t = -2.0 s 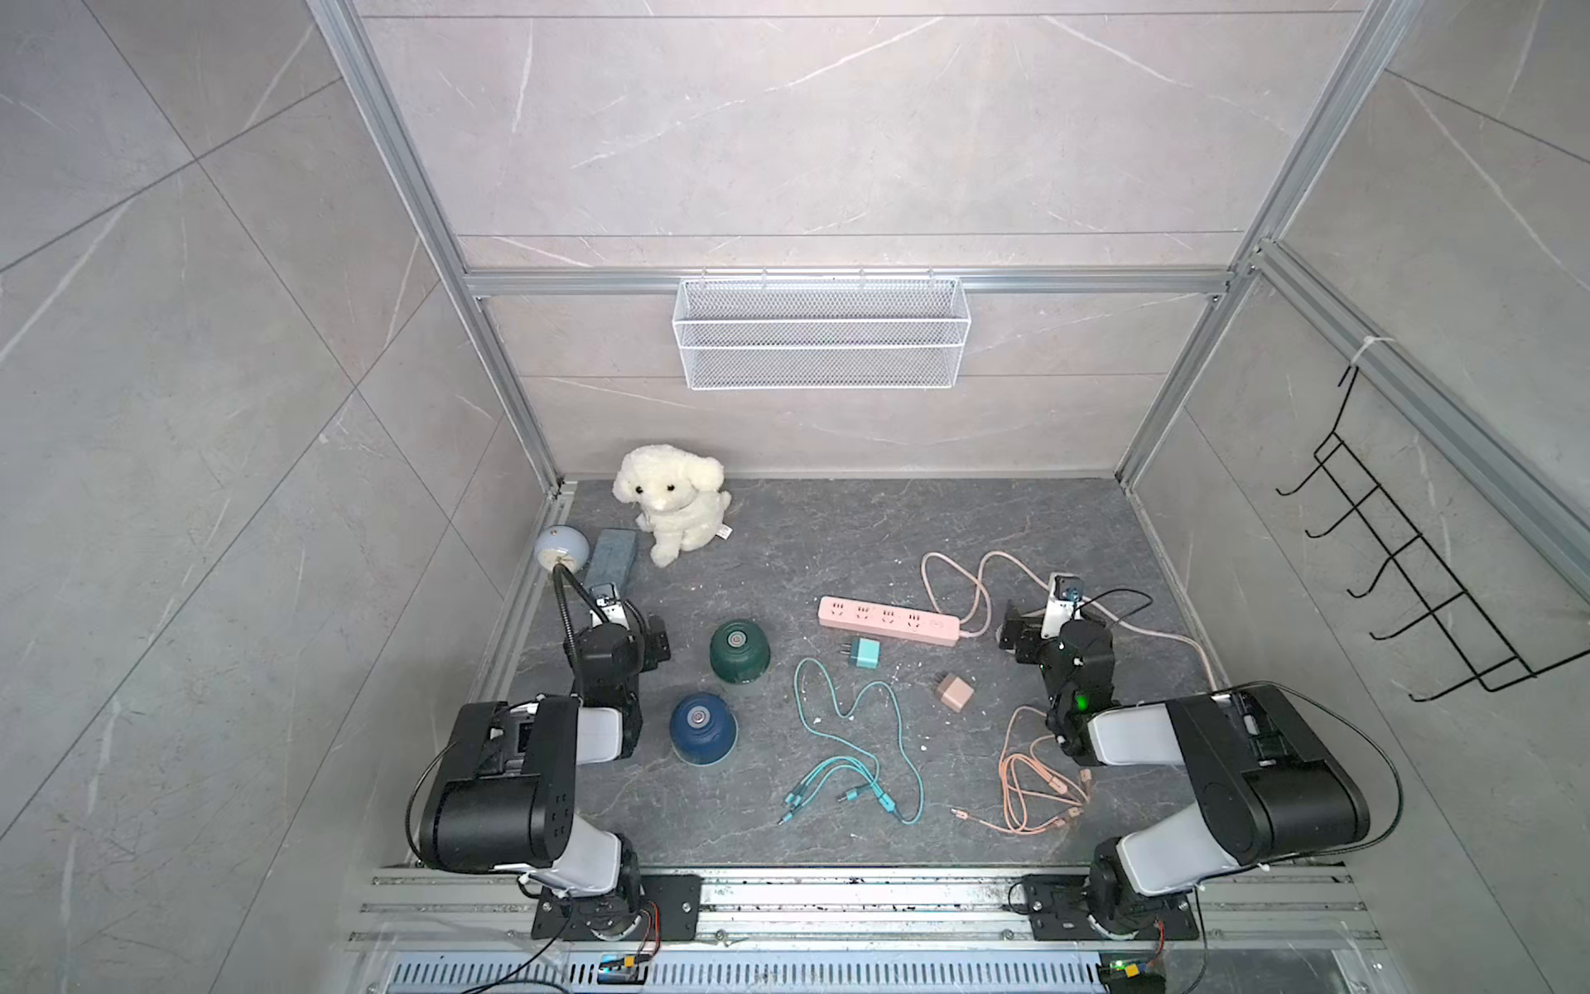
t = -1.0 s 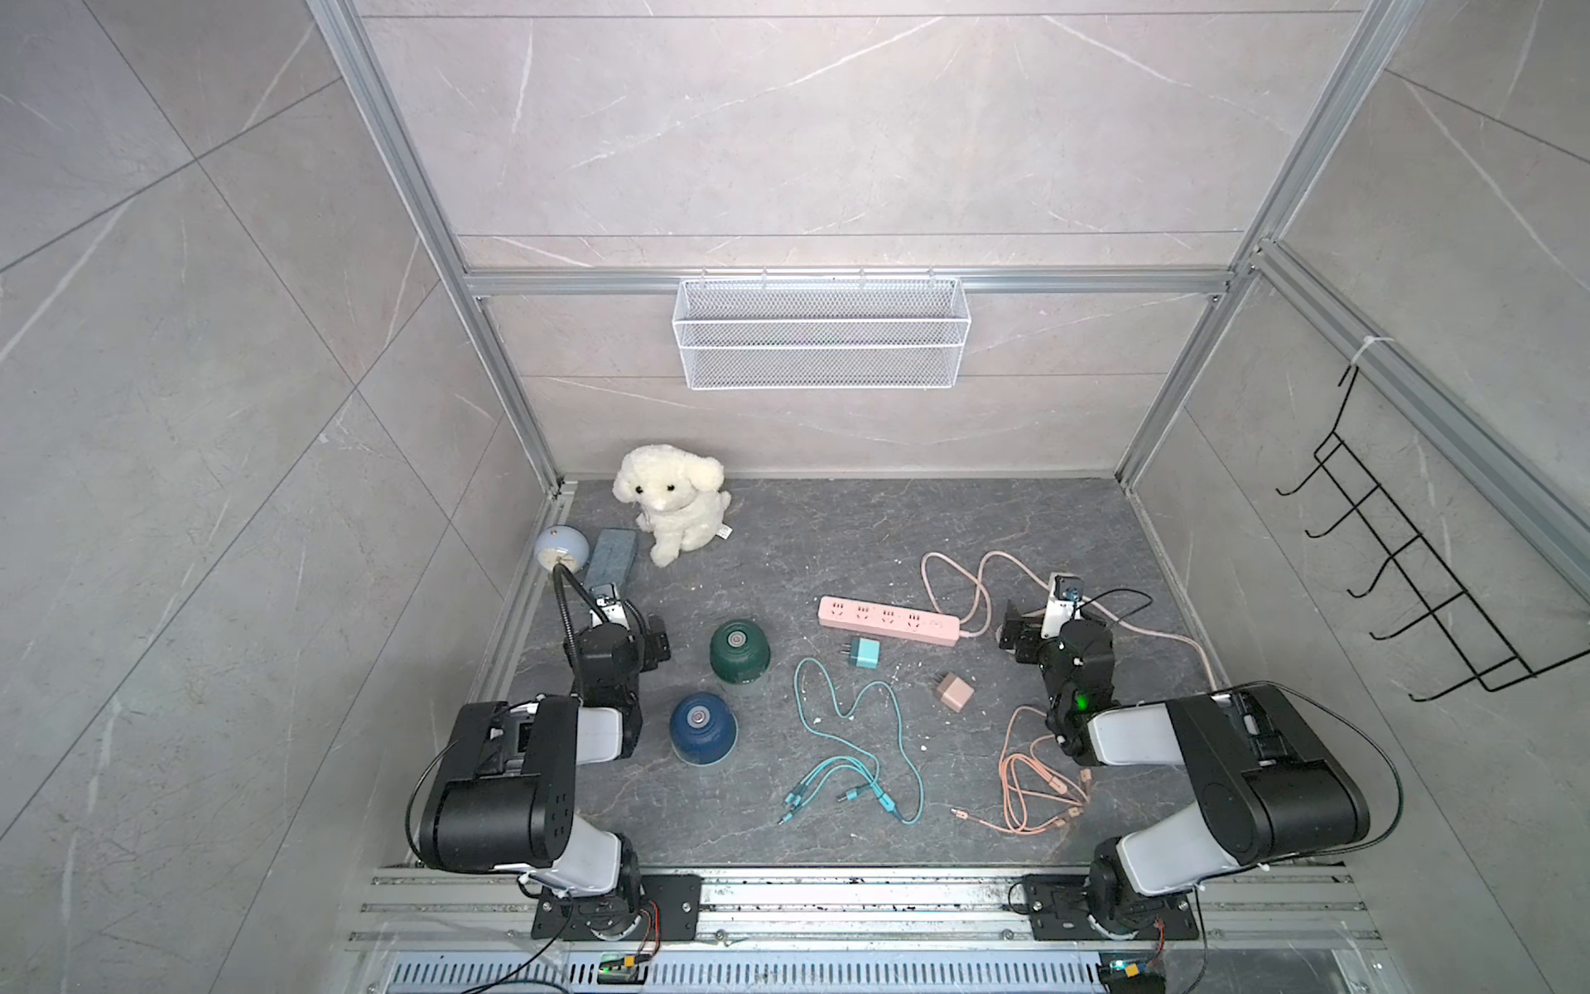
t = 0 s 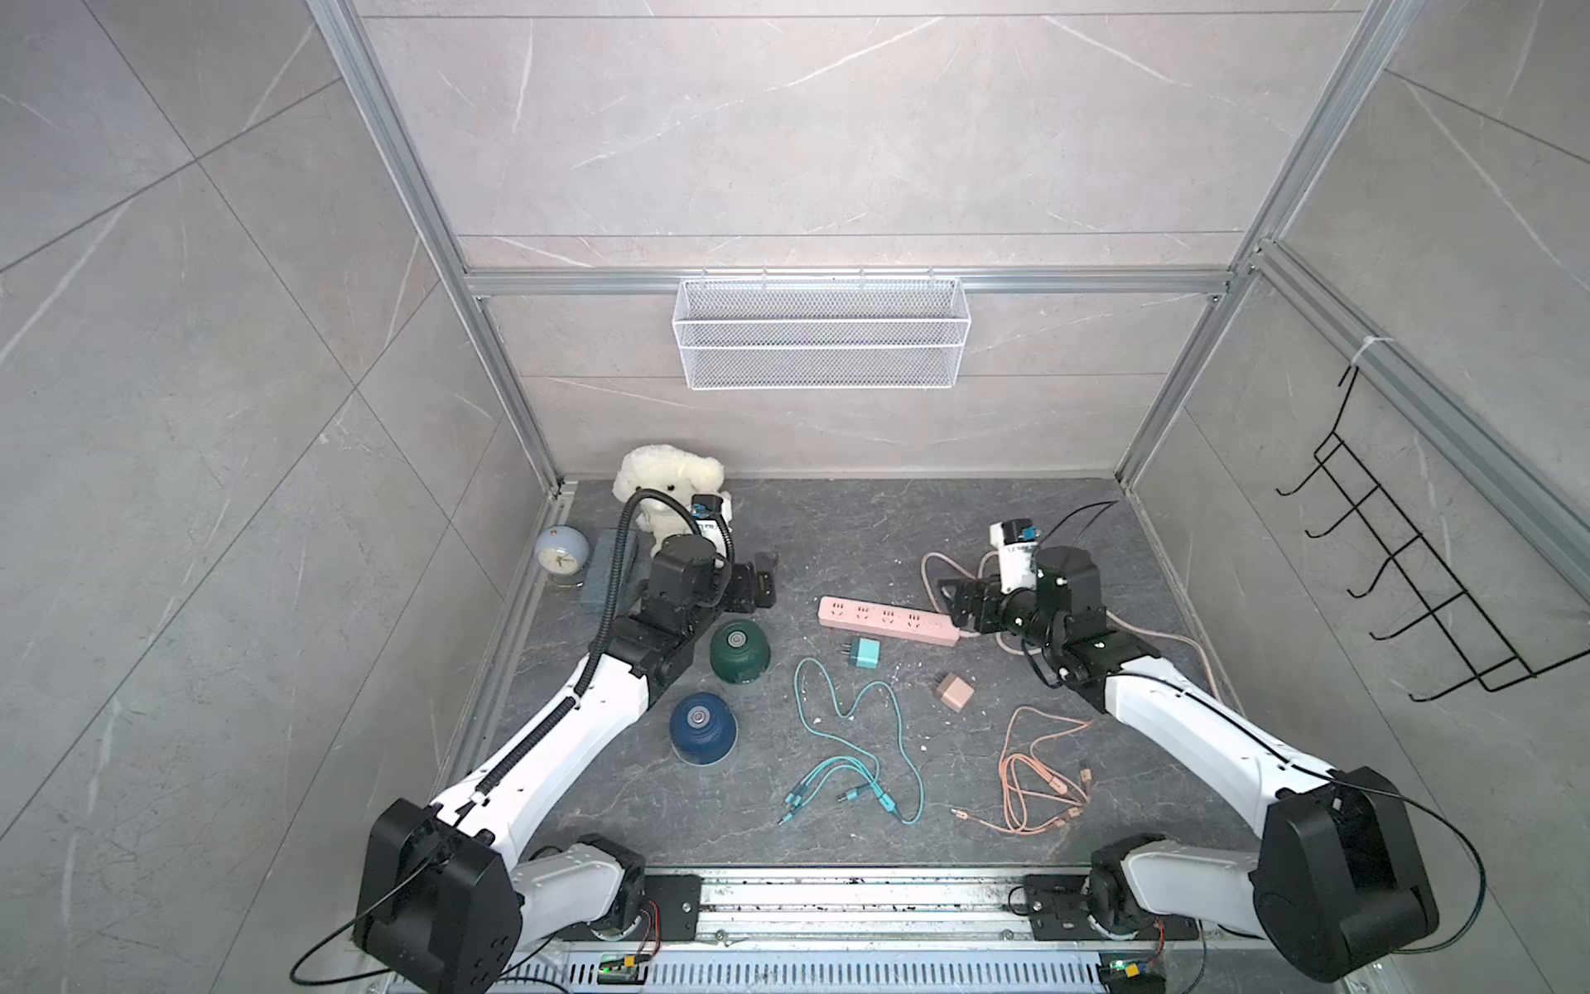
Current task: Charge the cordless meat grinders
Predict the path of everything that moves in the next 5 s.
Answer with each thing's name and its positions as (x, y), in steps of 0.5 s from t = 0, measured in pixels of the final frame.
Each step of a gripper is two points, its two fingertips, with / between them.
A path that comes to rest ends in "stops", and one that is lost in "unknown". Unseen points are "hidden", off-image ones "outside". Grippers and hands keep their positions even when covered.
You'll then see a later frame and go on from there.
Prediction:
teal USB charger cube: (867, 654) (867, 654) (867, 654) (867, 654) (867, 654) (870, 646) (871, 623) (868, 611) (861, 606) (856, 579) (851, 556)
robot's left gripper: (715, 550)/(772, 552) (759, 580)/(810, 578) (761, 582)/(812, 581) (755, 584)/(807, 583) (754, 584)/(807, 583) (755, 586)/(807, 584) (809, 594)/(844, 591) (849, 615)/(872, 611) (863, 615)/(872, 612) (853, 586)/(860, 584) (848, 568)/(854, 567)
robot's right gripper: (943, 581)/(992, 577) (879, 672)/(902, 625) (864, 673)/(871, 627) (862, 674)/(865, 638) (864, 670)/(867, 644) (866, 659)/(869, 636) (868, 629)/(872, 603) (863, 626)/(867, 599) (862, 634)/(869, 592) (873, 580)/(892, 561) (866, 536)/(868, 539)

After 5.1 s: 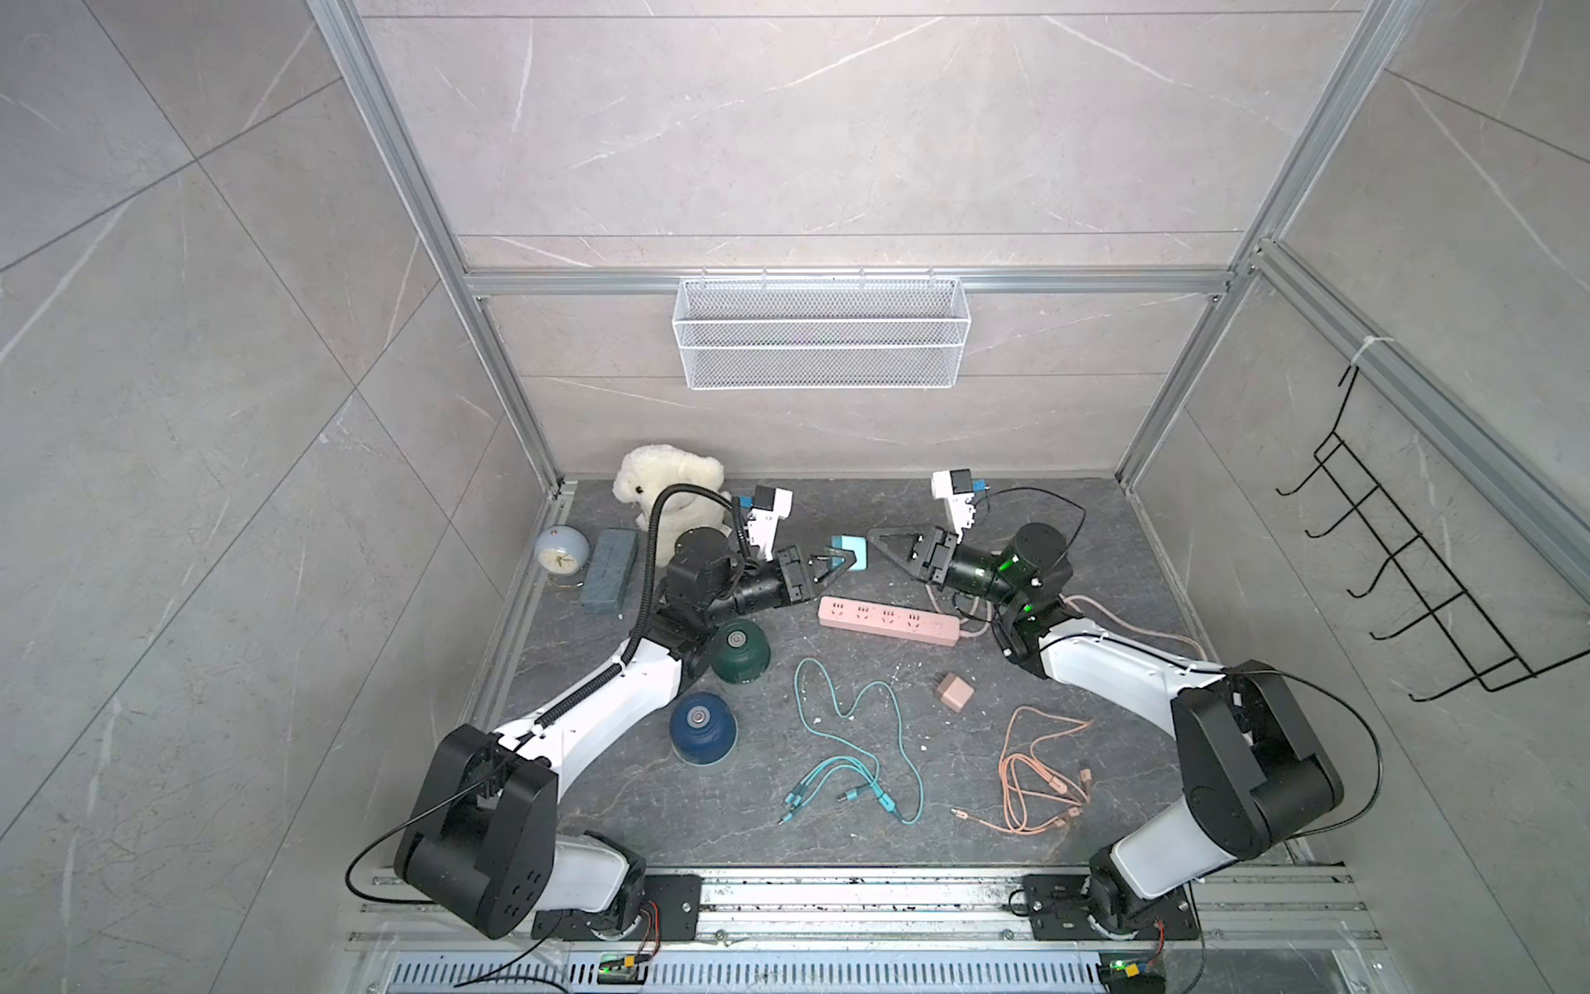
teal USB charger cube: (850, 552) (845, 538) (844, 540) (850, 550) (870, 563) (889, 577) (918, 609) stops
robot's left gripper: (846, 562)/(851, 561) (843, 551)/(848, 550) (844, 555)/(848, 554) (844, 558)/(848, 558) (835, 573)/(851, 571) (769, 580)/(803, 570) (749, 588)/(786, 577) stops
robot's right gripper: (868, 534)/(867, 537) (853, 547)/(850, 550) (851, 543)/(845, 545) (851, 543)/(847, 545) (858, 549)/(859, 548) (890, 575)/(897, 565) (920, 622)/(922, 608) stops

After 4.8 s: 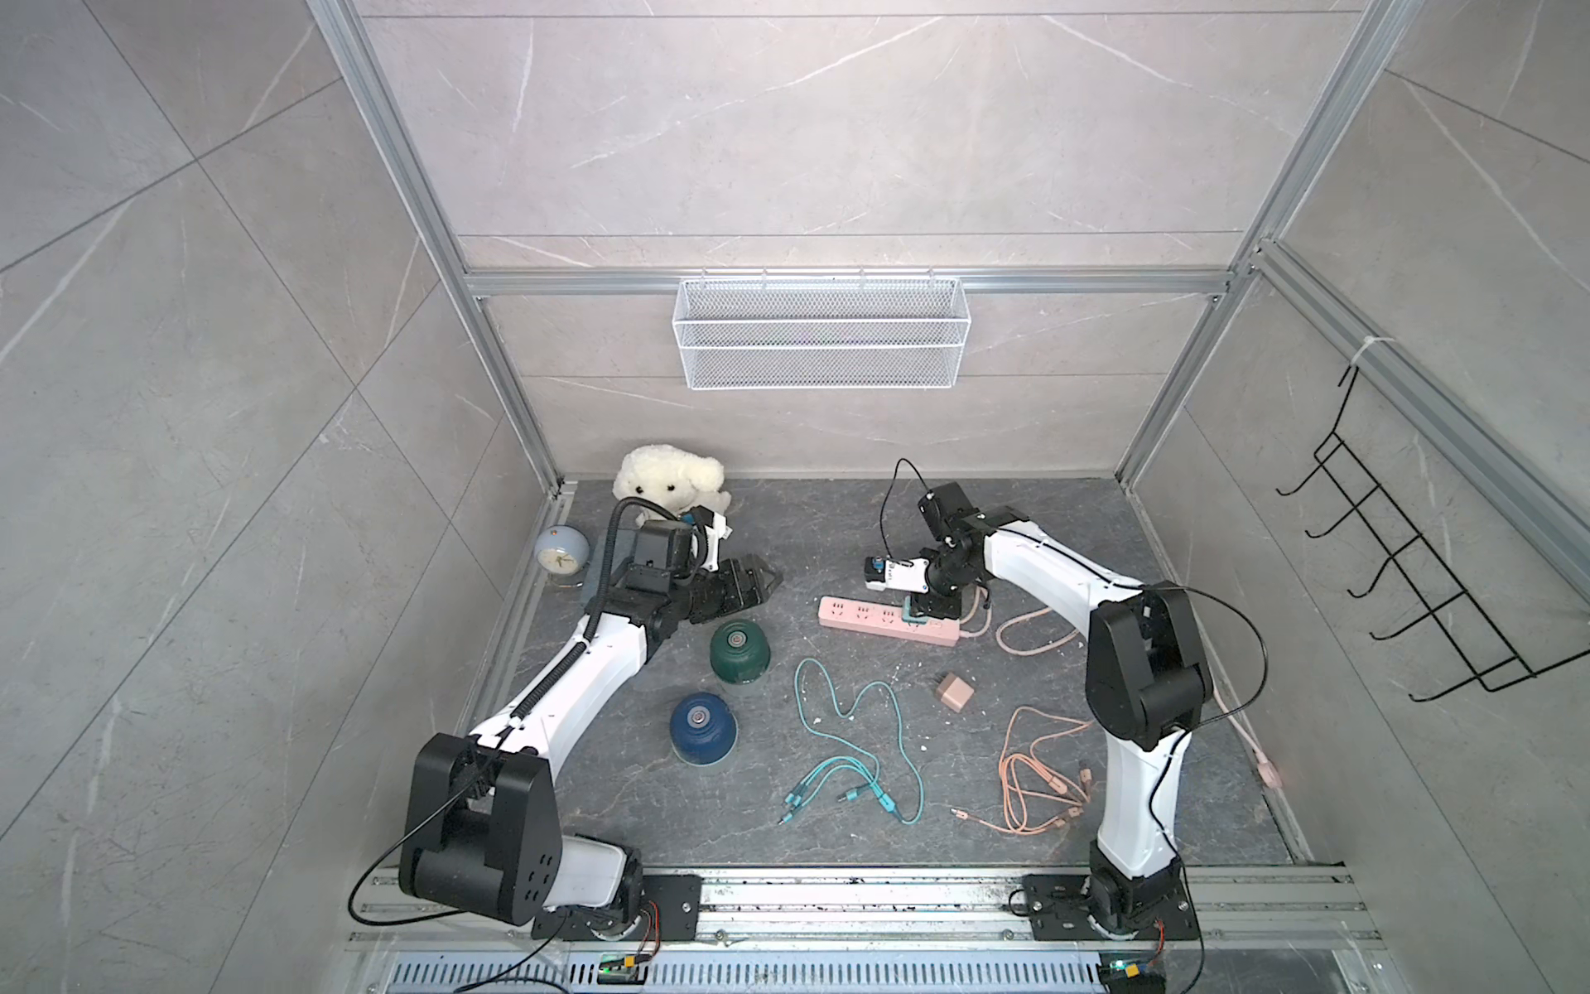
robot's left gripper: (745, 587)/(781, 575) (743, 586)/(779, 574) (743, 586)/(780, 575) (752, 591)/(788, 582) (788, 613)/(824, 608) (775, 632)/(811, 626) (770, 638)/(806, 632) (770, 638)/(806, 632) (770, 638)/(806, 632) (793, 622)/(826, 619) (850, 629)/(872, 637)
robot's right gripper: (915, 614)/(916, 601) (914, 616)/(915, 599) (916, 627)/(919, 597) (923, 589)/(941, 559) (893, 695)/(917, 676) (848, 793)/(870, 772) (857, 782)/(881, 773) (869, 772)/(884, 771) (871, 757)/(872, 757) (876, 692)/(876, 692) (882, 683)/(883, 683)

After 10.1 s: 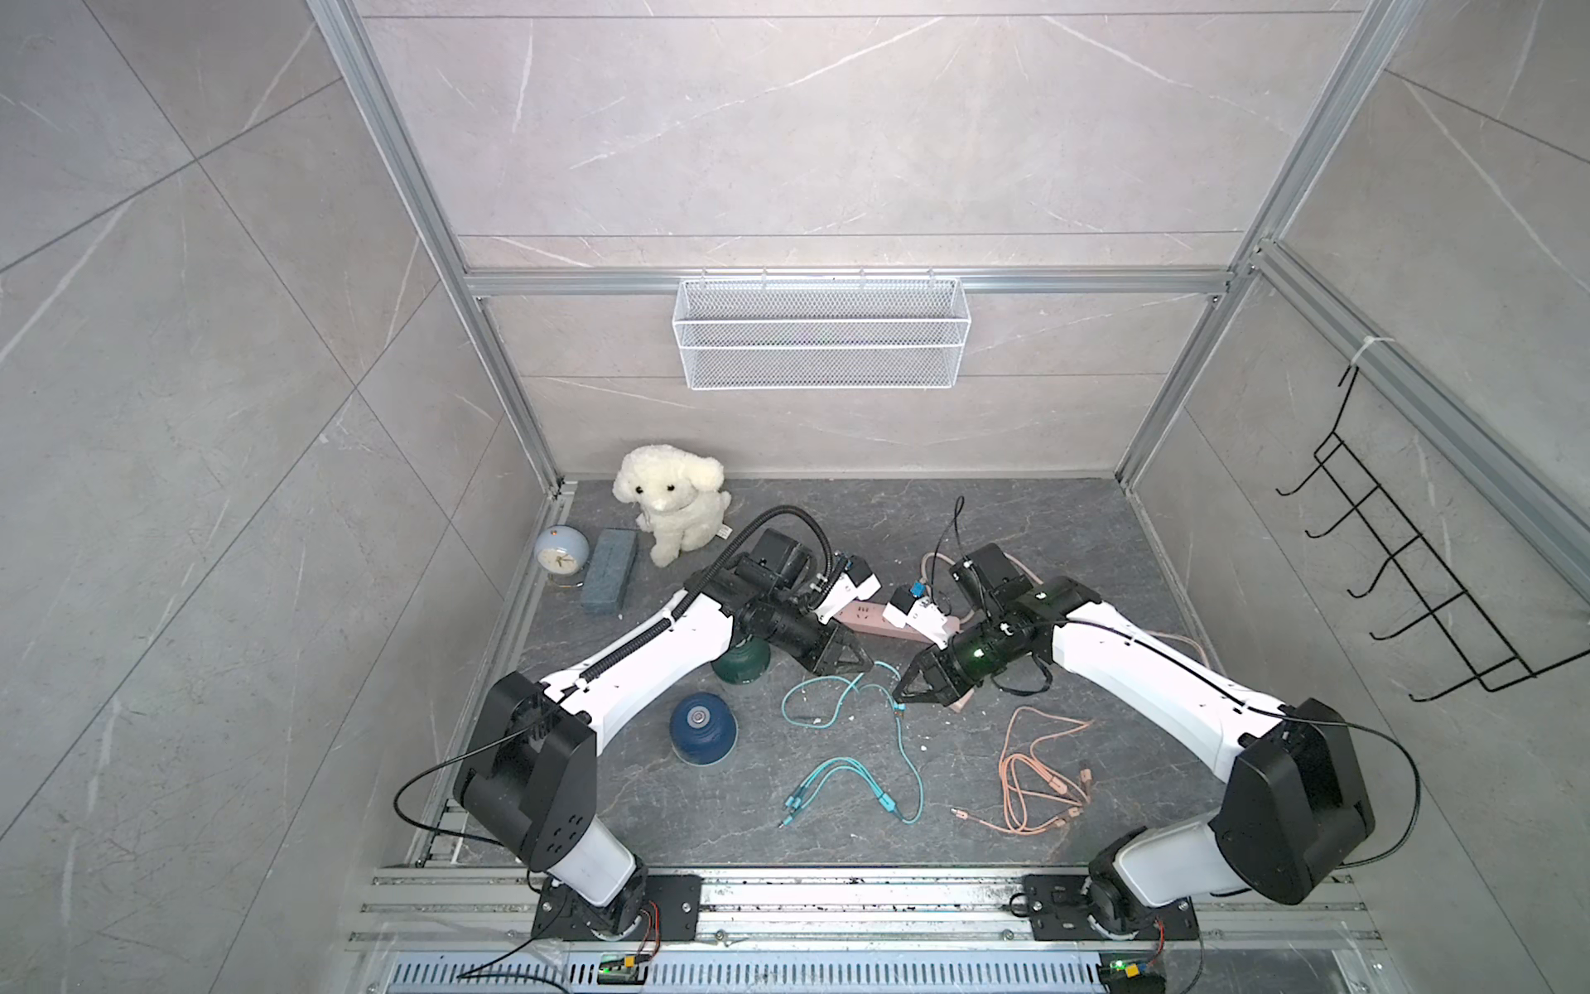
teal multi-head charging cable: (852, 743) (860, 733) (872, 713) stops
robot's left gripper: (873, 665)/(873, 666) (846, 630)/(869, 643) (808, 619)/(834, 628) (804, 620)/(831, 628) (793, 619)/(821, 625) stops
robot's right gripper: (897, 697)/(898, 696) (906, 662)/(908, 661) (935, 597)/(938, 597) (930, 590)/(933, 590) (925, 592)/(928, 593) (928, 588)/(931, 589) (926, 593)/(929, 594) (926, 591)/(929, 592) (923, 597)/(926, 597) (921, 597)/(925, 597) (906, 614)/(931, 613)

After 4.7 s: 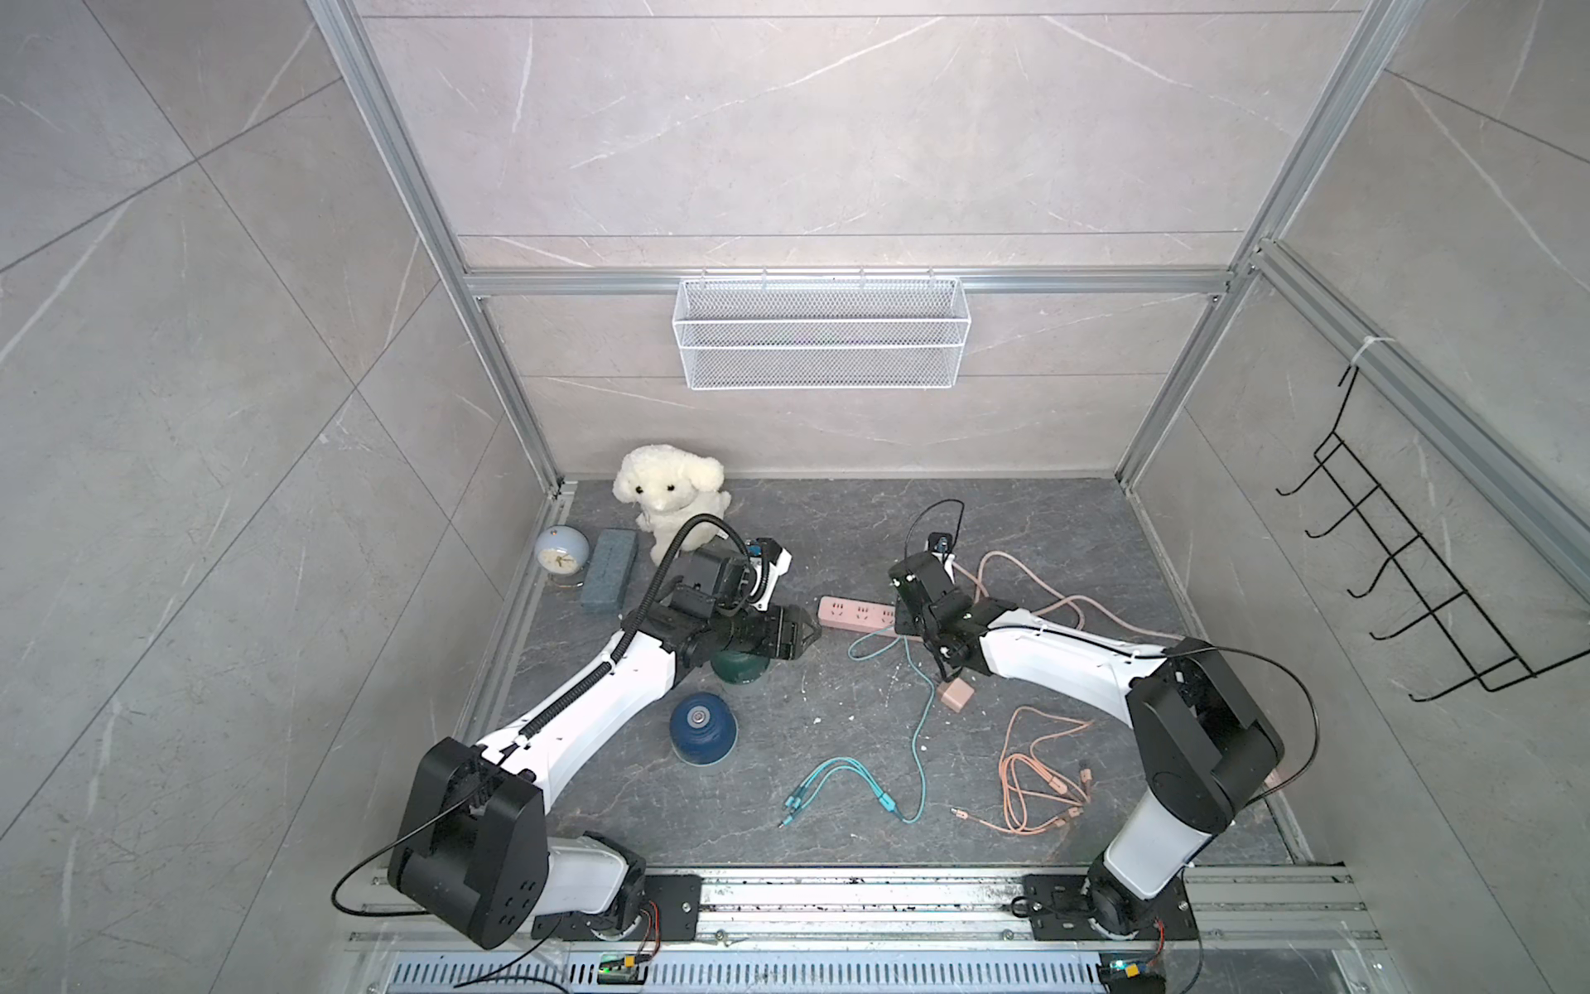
robot's left gripper: (787, 623)/(820, 629) (776, 606)/(819, 611) (726, 601)/(773, 598) (694, 617)/(740, 605) stops
robot's right gripper: (919, 600)/(926, 600) (908, 601)/(939, 598) (878, 667)/(896, 643) (829, 751)/(827, 719) (806, 798)/(799, 769) (805, 825)/(799, 803) (806, 828)/(801, 807) (798, 821)/(792, 797) (792, 817)/(786, 788) (781, 797)/(781, 795) (787, 746)/(787, 745)

